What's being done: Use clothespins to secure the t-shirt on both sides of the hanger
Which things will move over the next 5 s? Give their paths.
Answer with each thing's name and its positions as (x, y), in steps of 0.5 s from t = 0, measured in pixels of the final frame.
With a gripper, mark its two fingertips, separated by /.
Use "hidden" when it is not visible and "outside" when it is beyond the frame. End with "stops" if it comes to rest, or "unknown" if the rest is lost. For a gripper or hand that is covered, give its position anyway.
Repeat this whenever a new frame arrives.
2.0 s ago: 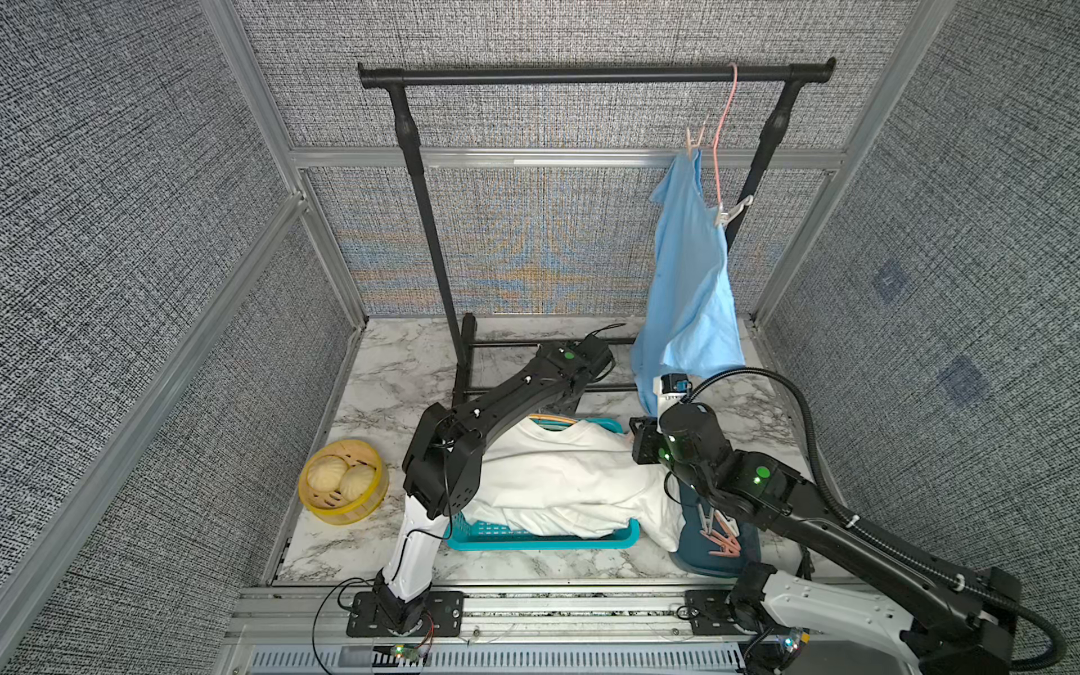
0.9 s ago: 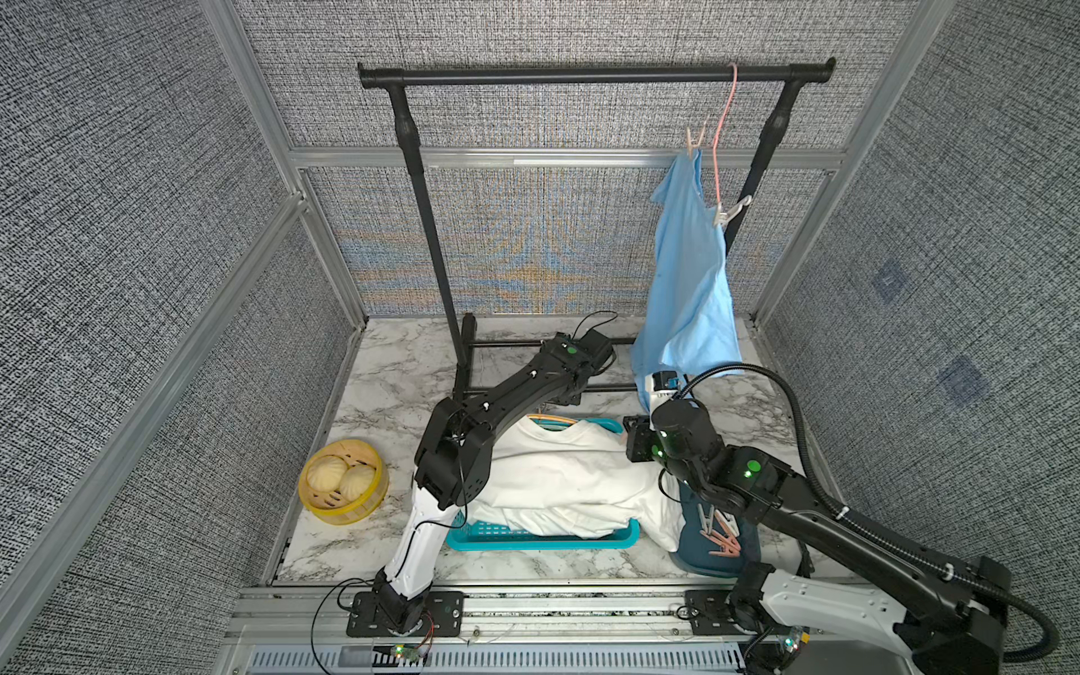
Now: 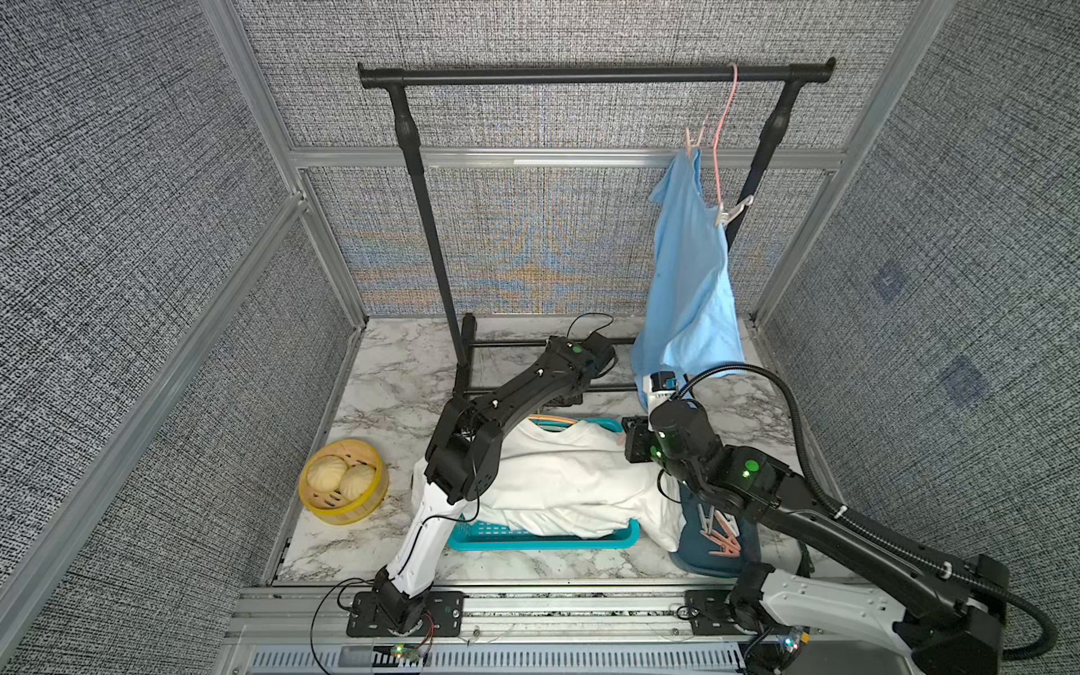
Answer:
wooden hanger: (550, 425) (550, 425) (550, 423) (555, 413) (557, 401) (557, 396) (554, 394) (550, 390) (544, 388) (536, 391) (534, 393)
pink clothespin: hidden hidden hidden hidden hidden (636, 435) (645, 429) (651, 412) (650, 400) (641, 400) (632, 409)
robot's left gripper: (541, 396)/(551, 396) (544, 399)/(553, 399) (551, 396)/(555, 396) (559, 381)/(561, 381) (583, 366)/(585, 366) (583, 351)/(585, 351) (564, 350)/(565, 350) (565, 339)/(566, 340) (543, 336)/(544, 337) stops
robot's right gripper: (625, 420)/(628, 420) (627, 419)/(631, 419) (632, 420)/(635, 419) (634, 421)/(638, 421) (636, 421)/(640, 421) (636, 419)/(640, 419) (643, 417)/(646, 415) (665, 403)/(668, 399) (647, 384)/(649, 380) (644, 386)/(646, 381) (639, 400)/(640, 395)

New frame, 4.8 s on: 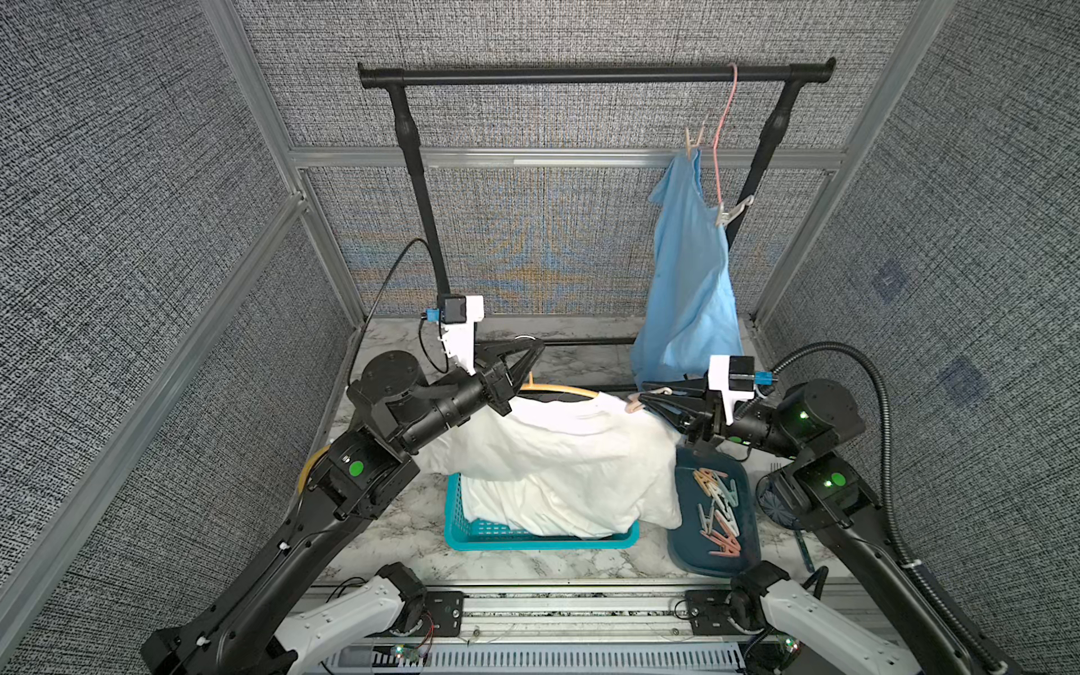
wooden hanger: (535, 391) (533, 395) (532, 398) (535, 405) (541, 412) stops
pink clothespin: (634, 405) (629, 413) (630, 416) (630, 419) (624, 430) (629, 429) (615, 435) (609, 437) (607, 434) (606, 430) (606, 424)
robot's left gripper: (539, 342)/(540, 342) (540, 343)/(541, 344) (542, 347)/(543, 348) (536, 357)/(537, 357) (548, 365)/(550, 365) (551, 366)/(552, 367) (541, 377)/(542, 377) (539, 380)/(540, 380) (538, 378)/(539, 378) (533, 376)/(534, 376) (530, 374)/(531, 374)
robot's right gripper: (641, 393)/(642, 388) (634, 404)/(635, 399) (622, 413)/(623, 408) (633, 424)/(649, 378) (688, 408)/(719, 389) (714, 462)/(745, 474) (690, 490)/(713, 497) (693, 502)/(707, 506) stops

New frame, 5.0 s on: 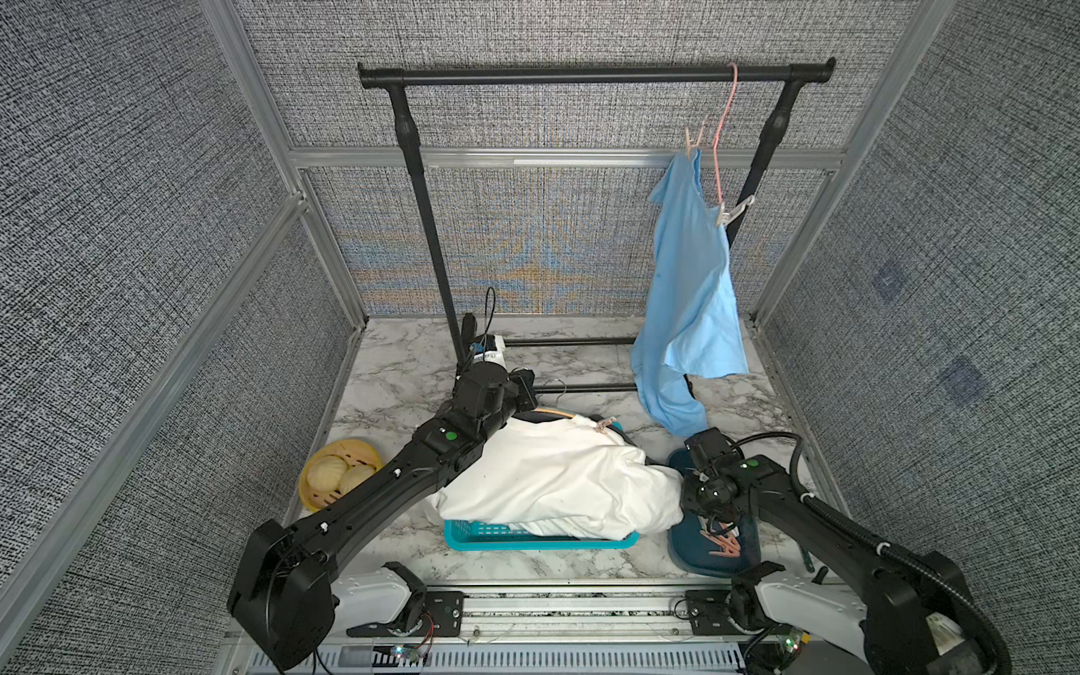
white clothespin: (705, 518) (705, 518) (705, 518) (705, 518) (705, 518) (703, 518) (697, 514) (689, 490) (667, 463) (601, 427) (571, 393)
robot's left gripper: (530, 374)/(531, 374) (527, 384)/(538, 381) (513, 387)/(535, 383) (493, 402)/(522, 398) (494, 401)/(523, 397) (487, 399)/(516, 396) (486, 403)/(515, 400) (495, 405)/(524, 407) (543, 424)/(571, 440) (542, 428)/(566, 453) (533, 412)/(555, 430)
robot's right gripper: (686, 503)/(706, 507) (687, 510)/(701, 512) (691, 502)/(710, 507) (706, 510)/(720, 516) (707, 514)/(708, 515) (703, 512)/(709, 515) (698, 505)/(700, 506) (706, 485)/(706, 485) (674, 453)/(674, 453) (596, 435)/(596, 435) (569, 383)/(569, 383)

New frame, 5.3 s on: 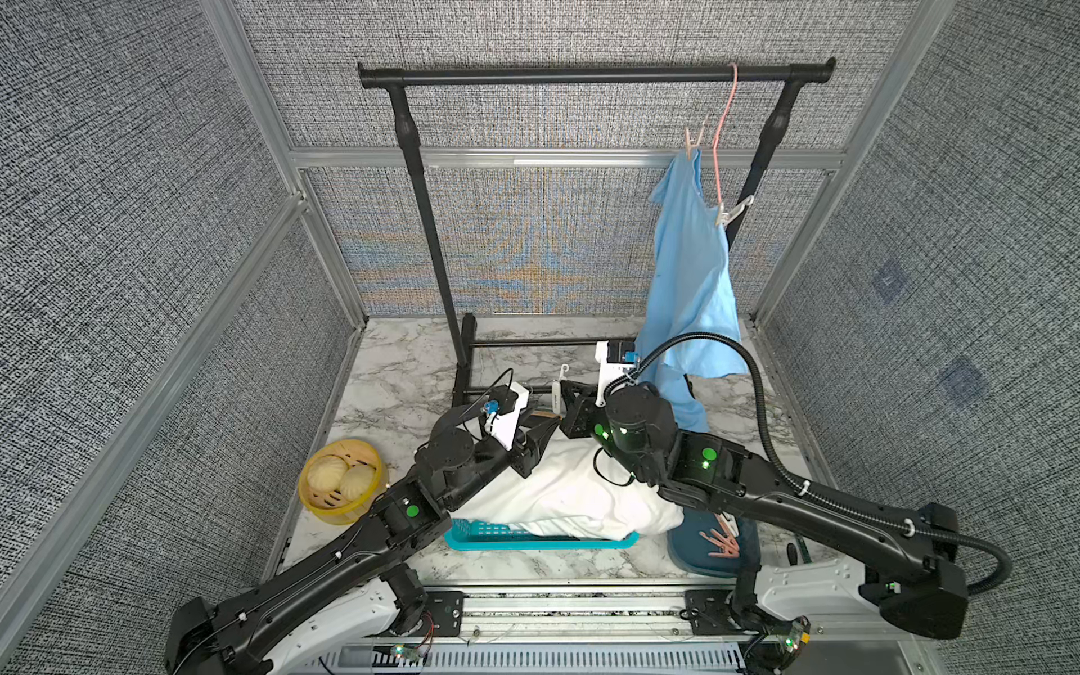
white clothespin: (559, 390) (553, 386) (550, 379) (542, 371) (546, 378) (550, 379) (552, 385) (558, 396) (566, 407) (574, 418) (569, 417)
robot's left gripper: (538, 403)/(558, 418) (542, 396)/(559, 408) (547, 393)/(553, 396) (529, 384)/(535, 388) (530, 388)/(535, 395) (534, 387)/(539, 393) (536, 387)/(543, 397) (496, 403)/(521, 438) (447, 423)/(469, 448) (443, 425)/(459, 440) (445, 428)/(456, 438)
robot's right gripper: (562, 383)/(563, 383) (555, 380)/(555, 379) (554, 376)/(554, 376) (589, 380)/(622, 362) (549, 394)/(577, 364) (530, 382)/(553, 363) (538, 372)/(541, 369) (595, 363)/(599, 362) (577, 395)/(580, 394) (567, 401)/(570, 400) (563, 399)/(566, 397)

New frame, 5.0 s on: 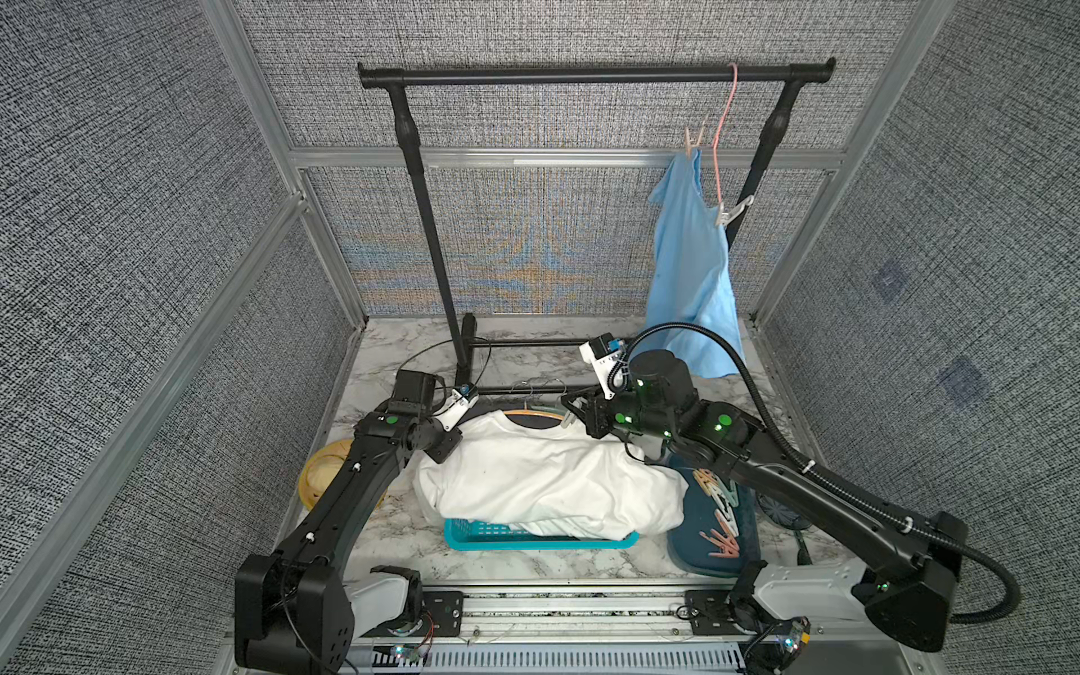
wooden hanger: (533, 417) (533, 415) (534, 407) (539, 404) (545, 406) (547, 410) (547, 413) (547, 416) (547, 420) (548, 427) (548, 432)
pink clothespin: hidden hidden hidden hidden (628, 421) (629, 431) (629, 434) (629, 438) (628, 442) (629, 450) (628, 456)
white clothespin: (569, 417) (565, 417) (552, 411) (531, 398) (508, 386) (491, 389) (486, 403) (486, 409) (486, 415) (490, 422) (493, 428)
robot's left gripper: (445, 428)/(456, 438) (452, 433)/(454, 435) (452, 425)/(454, 428) (464, 413)/(466, 415) (463, 420)/(465, 422) (464, 420)/(466, 423) (464, 422)/(466, 424) (465, 420)/(467, 423) (464, 427)/(466, 430) stops
robot's right gripper: (563, 399)/(566, 397) (559, 400)/(562, 398) (550, 397)/(553, 395) (510, 362)/(513, 359) (496, 369)/(498, 366) (479, 377)/(481, 374) (471, 396)/(473, 393) (475, 392)/(477, 389) (471, 407)/(472, 404) (474, 413)/(475, 410) (473, 422)/(474, 418)

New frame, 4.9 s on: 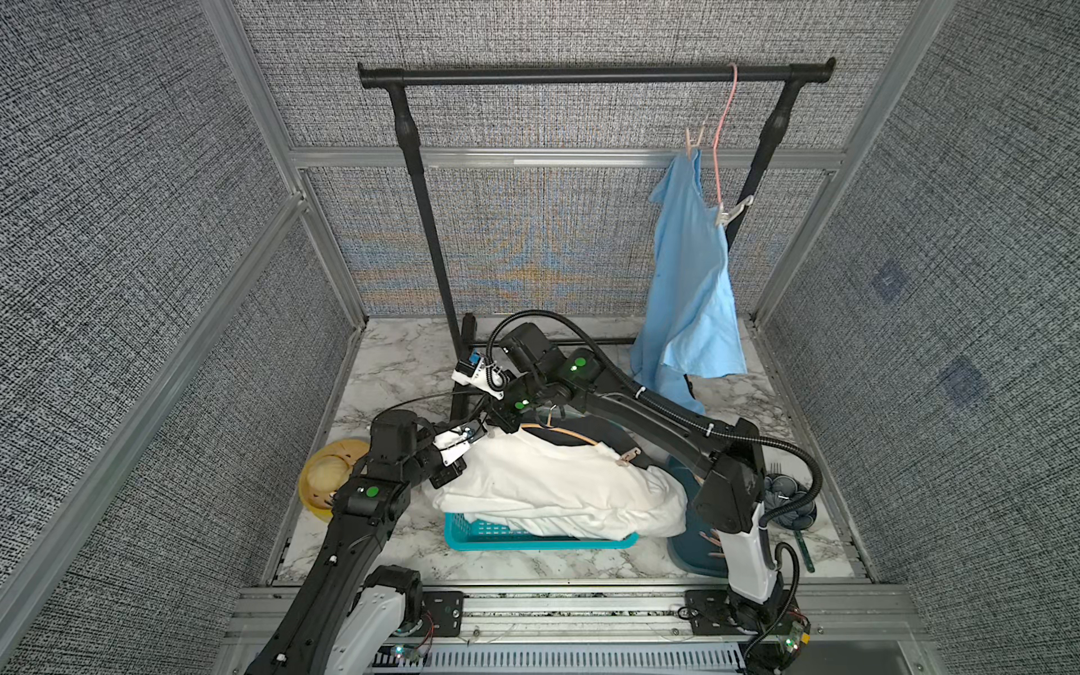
wooden hanger: (548, 432) (548, 434) (545, 434) (542, 434) (543, 439) (542, 442) (545, 449) (553, 452) (558, 451) (562, 451) (562, 434)
pink clothespin: (628, 456) (629, 459) (623, 456) (619, 456) (623, 462) (619, 466) (623, 476) (631, 483) (635, 485) (640, 488) (636, 451)
robot's left gripper: (466, 436)/(467, 438) (466, 436)/(468, 439) (463, 439)/(464, 442) (461, 440)/(462, 443) (463, 442)/(464, 445) (461, 446)/(463, 449) (453, 422)/(467, 441) (446, 404)/(472, 436) (434, 410)/(470, 445) (469, 425)/(484, 454) (479, 441)/(480, 442)
robot's right gripper: (473, 422)/(474, 418) (476, 425)/(478, 422) (473, 427)/(475, 424) (465, 425)/(467, 421) (470, 430)/(471, 426) (468, 433)/(470, 429) (480, 426)/(482, 423) (489, 430)/(491, 426) (495, 429)/(496, 426) stops

